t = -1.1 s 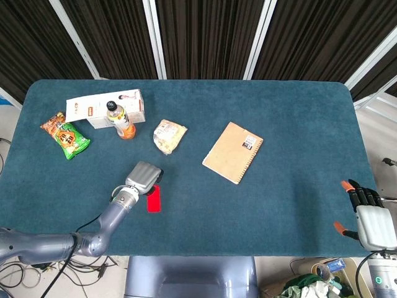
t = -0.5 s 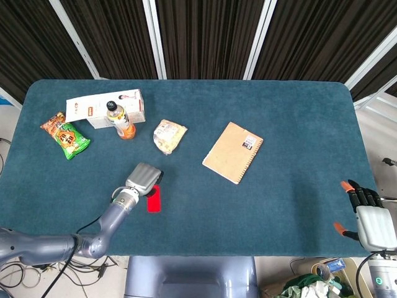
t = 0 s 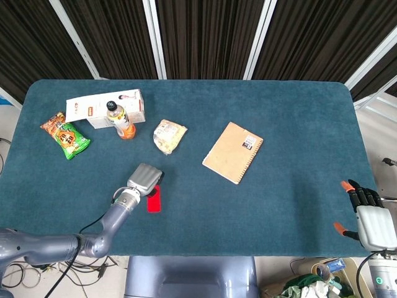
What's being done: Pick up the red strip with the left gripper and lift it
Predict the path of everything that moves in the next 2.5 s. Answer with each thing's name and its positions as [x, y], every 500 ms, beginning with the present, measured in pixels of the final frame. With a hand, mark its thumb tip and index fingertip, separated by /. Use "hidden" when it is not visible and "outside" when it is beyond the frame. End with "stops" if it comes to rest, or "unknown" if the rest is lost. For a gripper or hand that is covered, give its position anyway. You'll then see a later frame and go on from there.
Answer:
red strip: [154, 199] [154, 199] [154, 199] [153, 200] [150, 200] [154, 189]
left robot hand: [156, 191]/[159, 183] [155, 191]/[158, 184] [155, 191]/[157, 186] [153, 192]/[155, 188] [147, 193]/[149, 190] [148, 185]/[150, 181]

